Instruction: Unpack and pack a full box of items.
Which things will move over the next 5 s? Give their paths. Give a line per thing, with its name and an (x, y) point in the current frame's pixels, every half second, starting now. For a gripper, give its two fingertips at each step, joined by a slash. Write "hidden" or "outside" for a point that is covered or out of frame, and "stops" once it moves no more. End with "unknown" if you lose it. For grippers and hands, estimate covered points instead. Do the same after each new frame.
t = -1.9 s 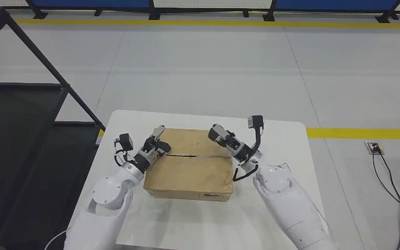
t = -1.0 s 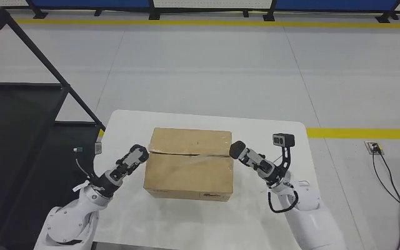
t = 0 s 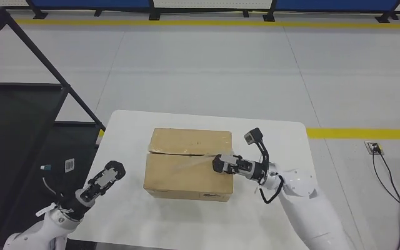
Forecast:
clear tape strip: (201, 161) (201, 161) (201, 161) (201, 161) (201, 161) (201, 160) (201, 159) (199, 155) stops
robot's left gripper: (121, 165)/(113, 171) (115, 164)/(106, 168) (112, 165)/(100, 170) (126, 170)/(113, 169) (151, 166)/(153, 166) (162, 163)/(170, 166) (170, 164)/(174, 165) (169, 155)/(169, 155) (169, 154)/(169, 154) stops
robot's right gripper: (222, 156)/(214, 161) (211, 152)/(207, 159) (198, 149)/(200, 156) (194, 149)/(196, 153) (206, 152)/(201, 153) (220, 152)/(210, 153) (230, 153)/(217, 153) (229, 148)/(217, 150) (225, 137)/(217, 143) (214, 135)/(212, 148) (210, 135)/(210, 150)

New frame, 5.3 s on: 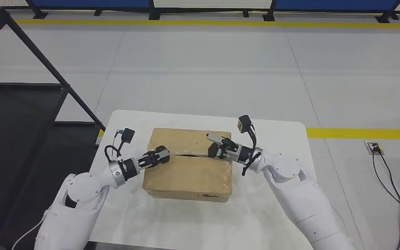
robot's left gripper: (169, 151)/(170, 151) (171, 152)/(171, 152) (171, 153)/(171, 153) (171, 153)/(171, 153) (172, 154)/(172, 154) (171, 153)/(171, 153) (167, 157)/(169, 149) (148, 151)/(146, 140) (124, 160)/(116, 148) (130, 167)/(122, 155) (135, 173)/(126, 161)
robot's right gripper: (208, 134)/(210, 149) (210, 136)/(209, 151) (214, 133)/(210, 147) (217, 134)/(211, 147) (217, 137)/(211, 150) (206, 139)/(207, 152) (198, 138)/(202, 151) (193, 139)/(198, 153) (180, 142)/(188, 155) (169, 141)/(178, 155) (154, 143)/(166, 157)

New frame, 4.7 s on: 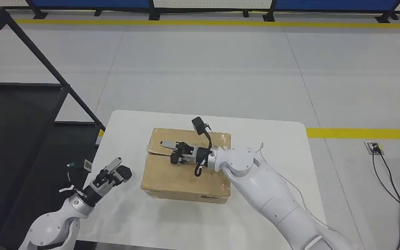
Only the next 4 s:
robot's left gripper: (128, 170)/(118, 158) (138, 173)/(129, 160) (144, 172)/(134, 160) (144, 170)/(135, 159) (141, 167)/(130, 156) (138, 165)/(127, 155) stops
robot's right gripper: (162, 141)/(172, 155) (152, 144)/(162, 158) (156, 141)/(166, 155) (170, 141)/(179, 156) (186, 138)/(194, 153) (203, 135)/(208, 152) (223, 133)/(222, 151) (239, 133)/(233, 152) (239, 138)/(232, 157)

